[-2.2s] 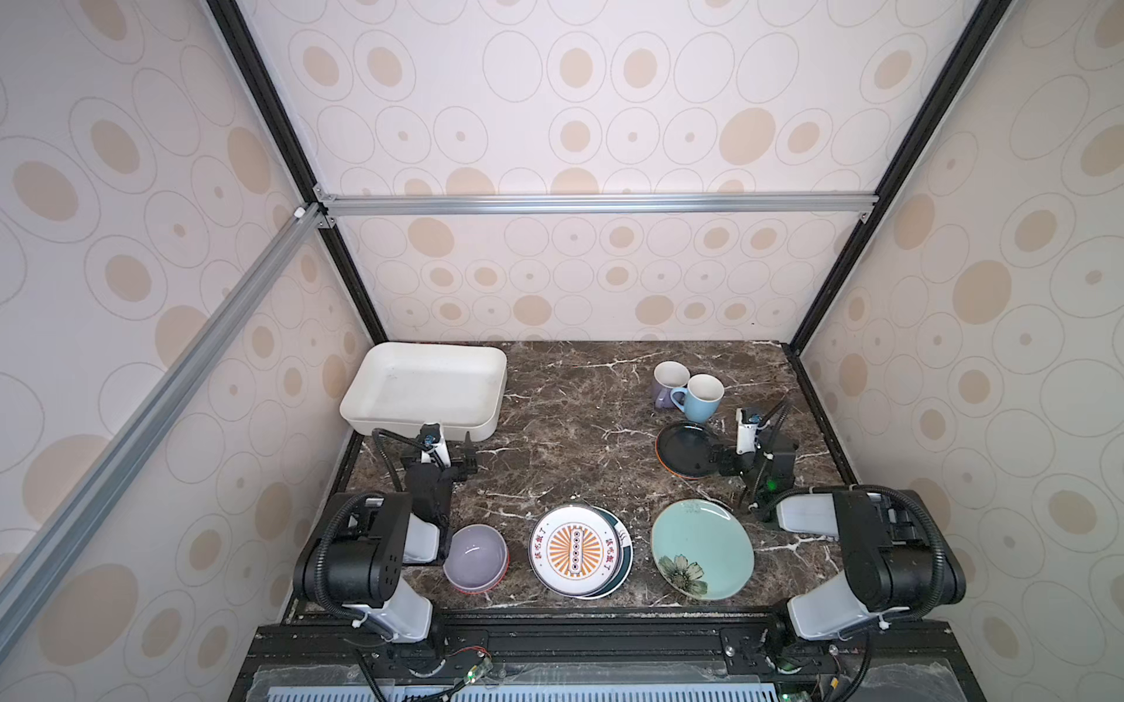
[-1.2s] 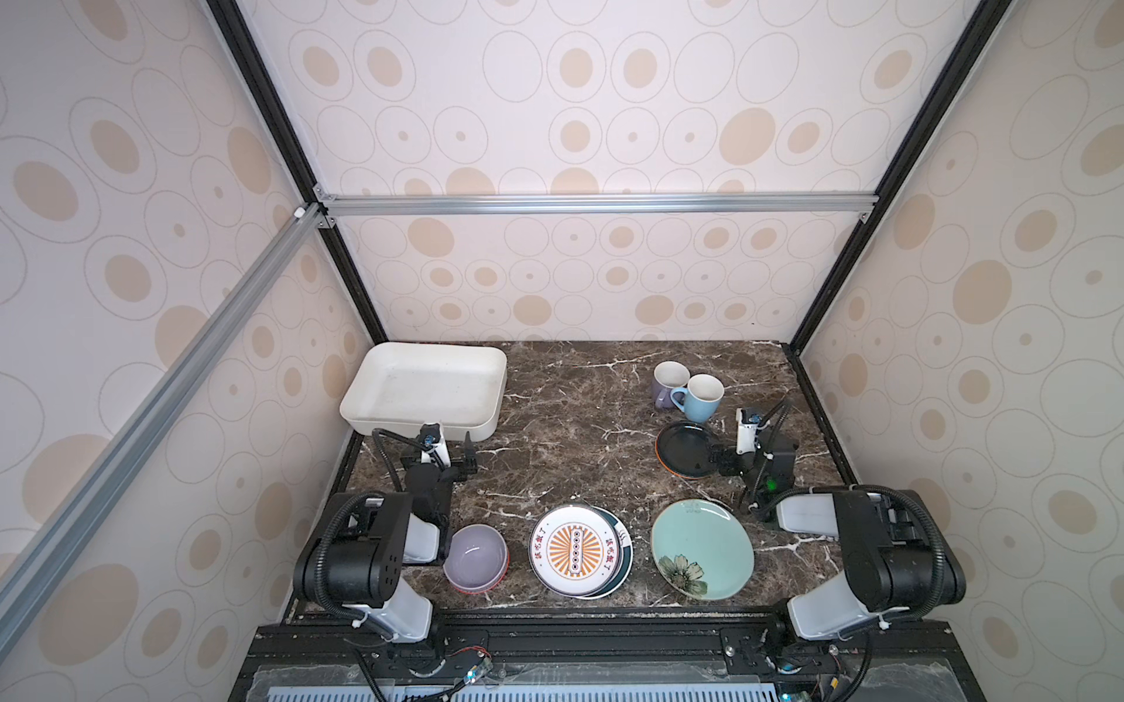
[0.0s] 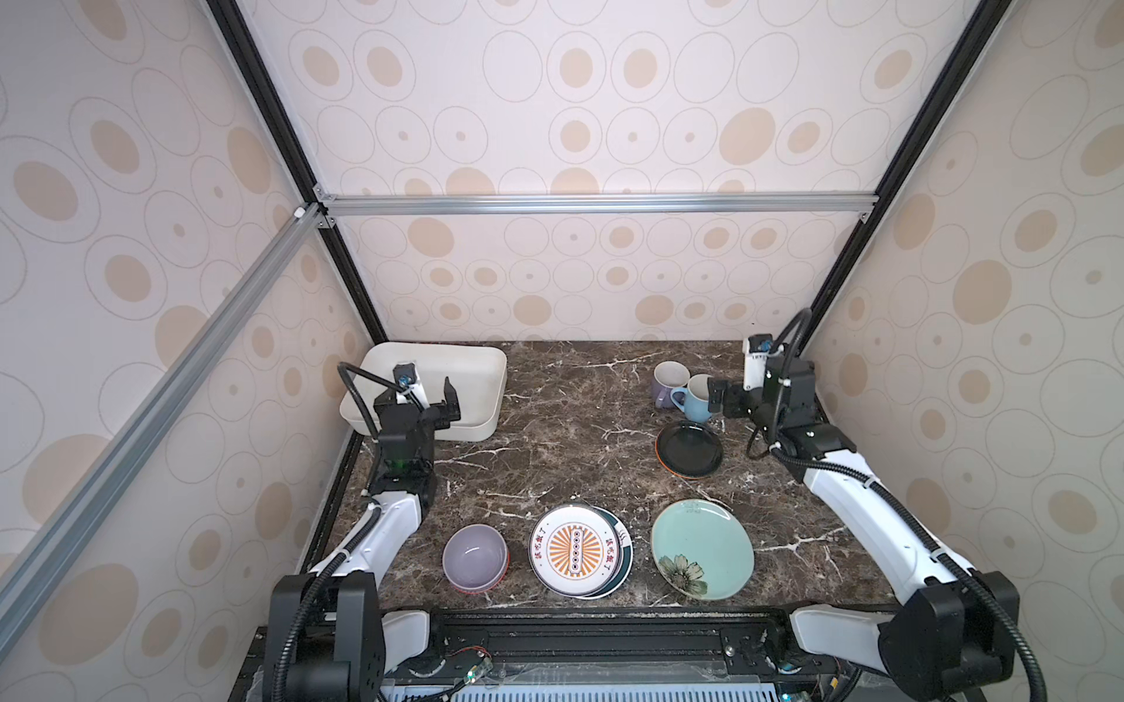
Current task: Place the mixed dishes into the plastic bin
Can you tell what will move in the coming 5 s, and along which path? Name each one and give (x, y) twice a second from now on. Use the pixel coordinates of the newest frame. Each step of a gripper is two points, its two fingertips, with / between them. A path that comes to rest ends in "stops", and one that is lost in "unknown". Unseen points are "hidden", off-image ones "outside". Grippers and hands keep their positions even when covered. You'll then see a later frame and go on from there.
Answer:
white plastic bin: (425, 390) (425, 390) (425, 390) (427, 393) (453, 398) (516, 391) (541, 397) (541, 397) (541, 397) (542, 398) (547, 410)
left gripper: (388, 383)/(448, 377) (448, 356)/(483, 356) (499, 418)/(523, 418) (497, 421)/(516, 421) (529, 411)/(546, 411) (581, 418)/(597, 419) (599, 425)/(618, 425) (549, 377)/(573, 378) (465, 388)/(488, 388) (463, 412)/(483, 412) (465, 427)/(482, 427)
right gripper: (709, 388)/(750, 381) (664, 370)/(696, 367) (669, 379)/(699, 374) (666, 384)/(696, 379) (674, 395)/(702, 390) (688, 409)/(715, 404) (706, 421)/(732, 416) (702, 414)/(728, 409) (693, 407)/(720, 401) stops

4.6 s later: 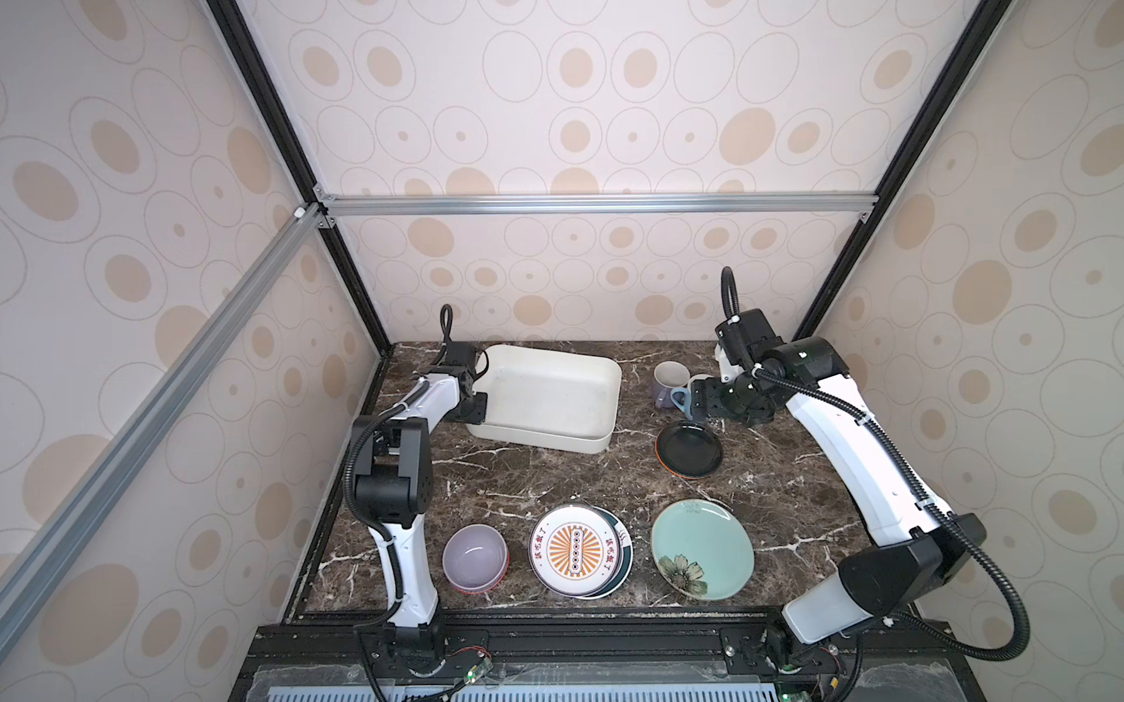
white plastic bin: (543, 398) (548, 412) (549, 414) (556, 425) (567, 443) (568, 448) (564, 446) (562, 441) stops
left gripper: (464, 416)/(483, 416) (465, 430)/(481, 430) (467, 435)/(481, 433) (470, 438)/(484, 435) (475, 441)/(489, 436) (476, 436)/(491, 429) (477, 422)/(492, 415) (479, 430)/(493, 423) (480, 437)/(495, 430) stops
right gripper: (694, 407)/(720, 402) (688, 397)/(715, 391) (682, 404)/(708, 399) (683, 419)/(708, 414) (690, 437)/(715, 432) (672, 450)/(692, 443) (642, 456)/(655, 448) (637, 439)/(649, 431) (631, 421)/(643, 414) (629, 420)/(639, 408) (629, 429)/(635, 411)

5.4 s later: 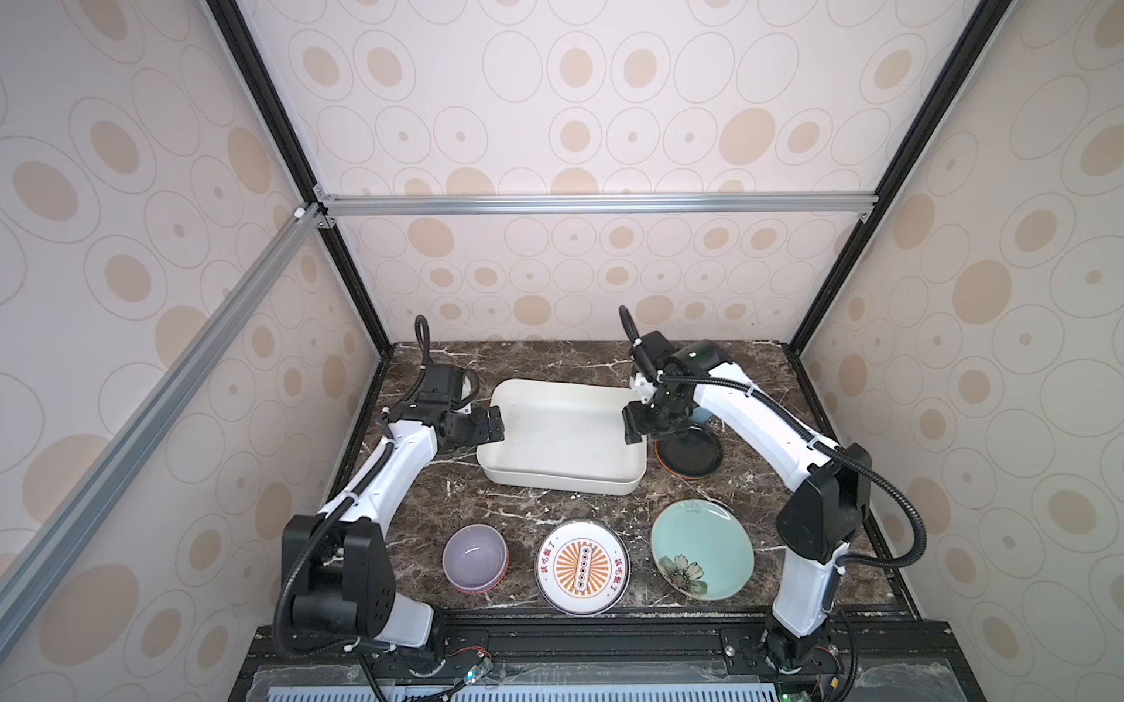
left gripper: (492, 439)/(501, 414) (490, 454)/(493, 430) (524, 433)/(530, 412) (581, 388)/(597, 370) (609, 384)/(625, 367) (615, 383)/(629, 365) (616, 377)/(630, 360) (615, 381)/(629, 363) (609, 390)/(623, 371) (603, 399)/(617, 378) (601, 405)/(614, 384)
right gripper: (629, 437)/(632, 412) (627, 457)/(630, 431) (658, 458)/(662, 433) (711, 446)/(718, 423) (720, 446)/(725, 423) (718, 446)/(725, 426) (709, 458)/(718, 432) (708, 460)/(717, 437) (710, 456)/(716, 442) (716, 453)/(720, 441) (721, 454)/(725, 438)

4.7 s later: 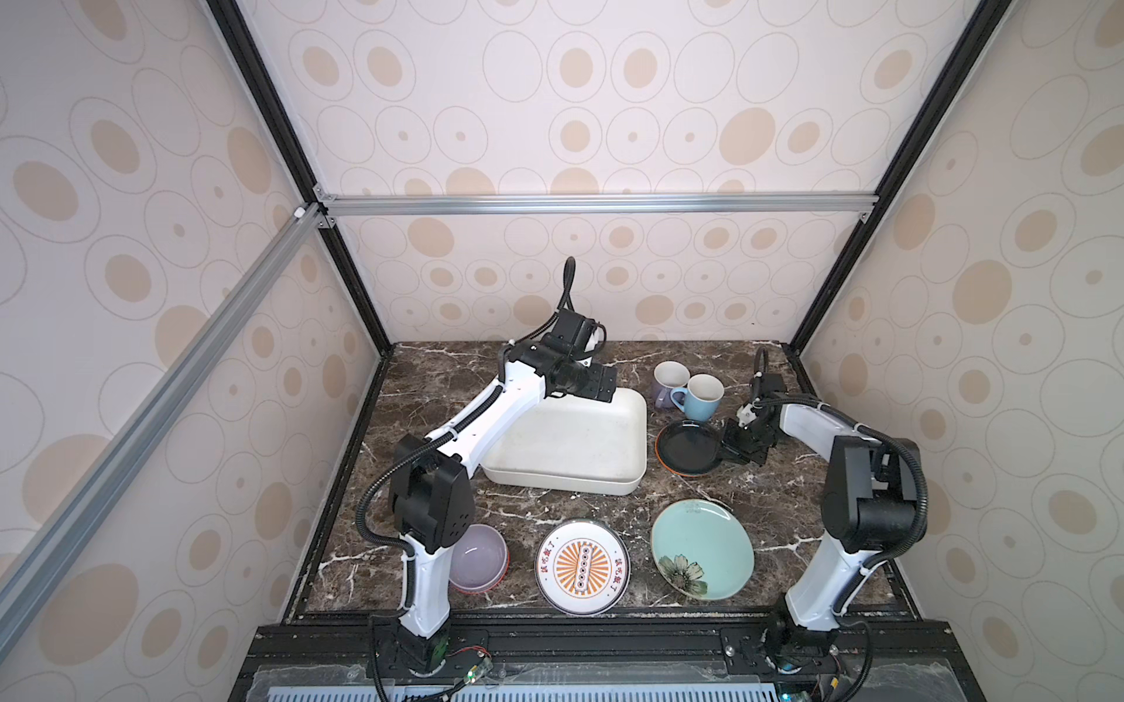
green flower plate: (702, 549) (702, 549) (702, 549) (702, 549) (702, 549) (702, 549) (701, 548) (699, 546) (695, 542) (692, 531) (680, 521)
left gripper: (601, 400)/(615, 379) (601, 409)/(613, 388) (618, 484)/(633, 463) (632, 519)/(648, 500) (645, 534)/(657, 514) (653, 540)/(664, 520) (654, 542)/(663, 521) (652, 537)/(662, 517) (647, 531)/(658, 512) (642, 526)/(654, 509) (652, 532)/(665, 511)
right gripper: (720, 453)/(724, 441) (722, 455)/(725, 437) (726, 515)/(738, 492) (727, 549)/(741, 525) (724, 553)/(739, 530) (722, 560)/(738, 537) (721, 560)/(736, 539) (724, 564)/(737, 546) (727, 562)/(738, 549) (727, 545)/(736, 541) (713, 528)/(722, 529)

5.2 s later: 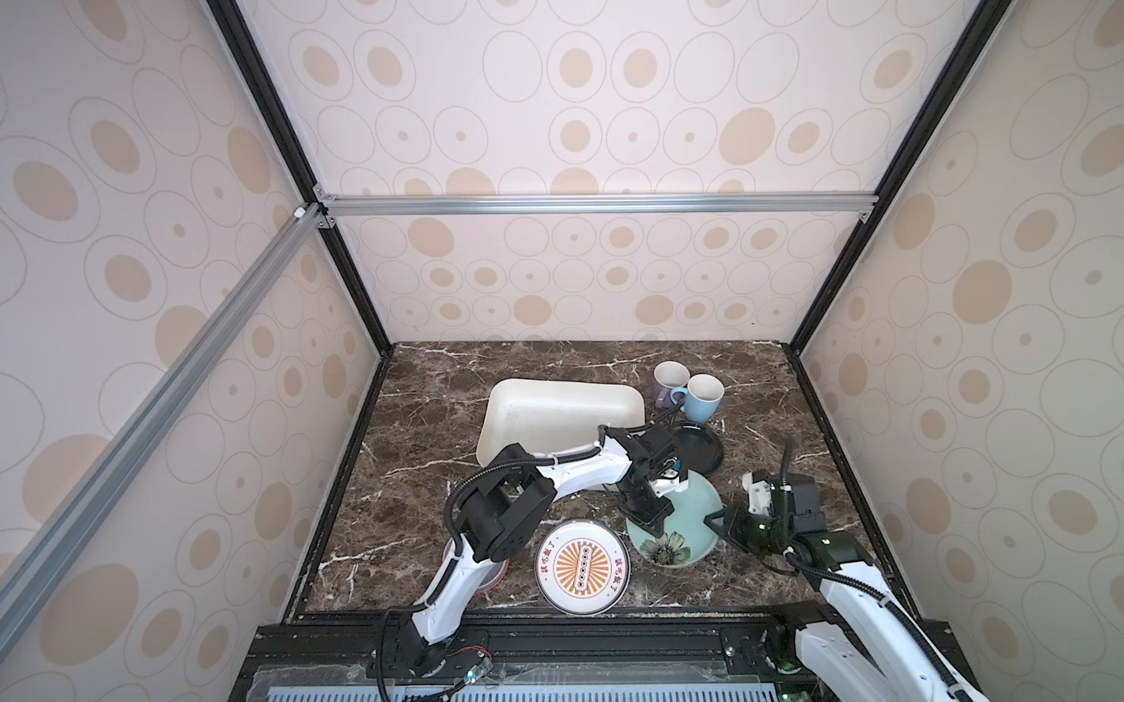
green flower plate: (674, 518) (678, 519) (679, 511) (677, 489) (633, 448) (581, 422) (551, 421) (533, 426) (537, 430) stops
left gripper: (657, 535)/(671, 512) (659, 535)/(673, 512) (662, 496)/(679, 473) (605, 425)/(621, 402) (507, 409)/(512, 388) (495, 412)/(497, 392) (503, 419)/(504, 399) (509, 424)/(511, 403) (516, 421)/(516, 400) (523, 407)/(523, 384) (537, 463)/(542, 440)
right gripper: (706, 521)/(715, 525) (709, 525)/(718, 528) (714, 515)/(723, 519) (712, 493)/(721, 498) (666, 446)/(675, 450) (612, 417)/(620, 420) (581, 415)/(588, 419) (562, 418)/(570, 422) (560, 419)/(576, 423) (580, 412)/(595, 416) (597, 470)/(611, 464)

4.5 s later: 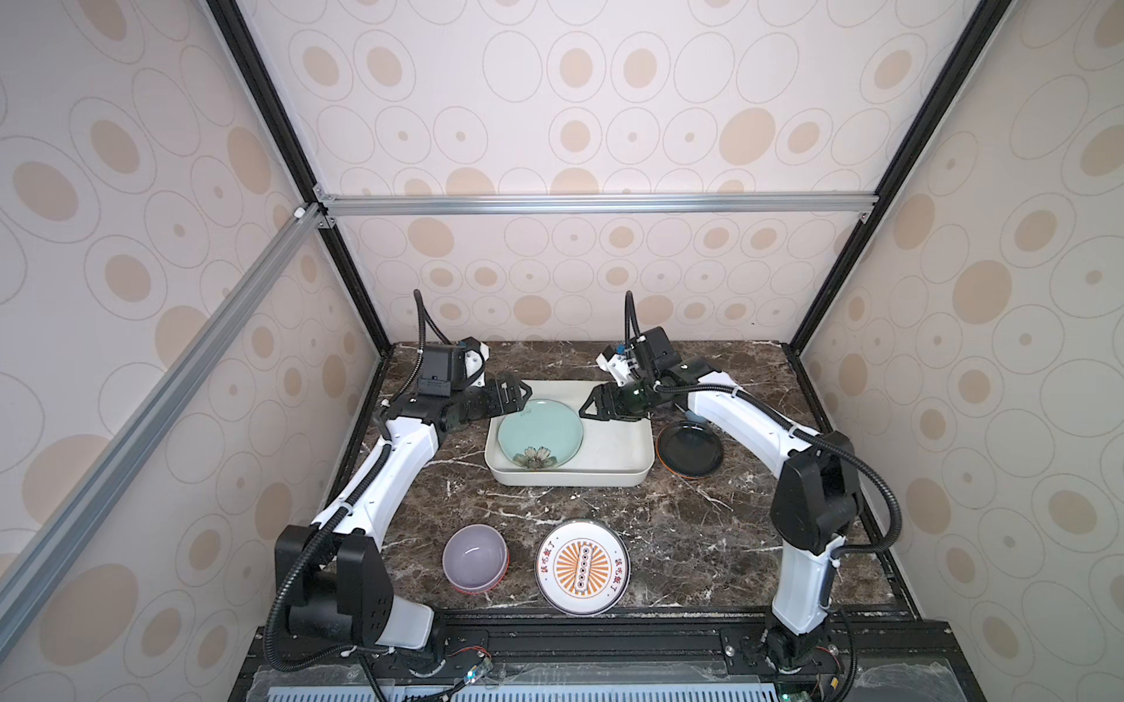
white plate with orange sunburst: (581, 567) (581, 567) (581, 567) (581, 567) (581, 567) (583, 568) (598, 565) (620, 546) stops
plate with dark teal rim: (583, 567) (583, 567) (583, 567) (583, 567) (583, 567) (585, 568) (597, 567) (619, 548) stops
left gripper: (523, 407)/(523, 384) (537, 463)/(542, 440) (550, 518)/(560, 495) (551, 547)/(563, 527) (547, 554)/(560, 536) (545, 558)/(559, 543) (551, 553)/(565, 538) (574, 522)/(588, 509) (574, 521)/(588, 506) (567, 534)/(581, 519) (571, 538)/(585, 522)
right gripper: (580, 412)/(595, 416) (597, 470)/(611, 464) (615, 528)/(626, 512) (619, 553)/(630, 534) (616, 554)/(627, 539) (615, 555)/(626, 543) (621, 553)/(634, 543) (642, 533)/(656, 525) (647, 532)/(659, 523) (654, 538)/(665, 527) (656, 540)/(667, 529)

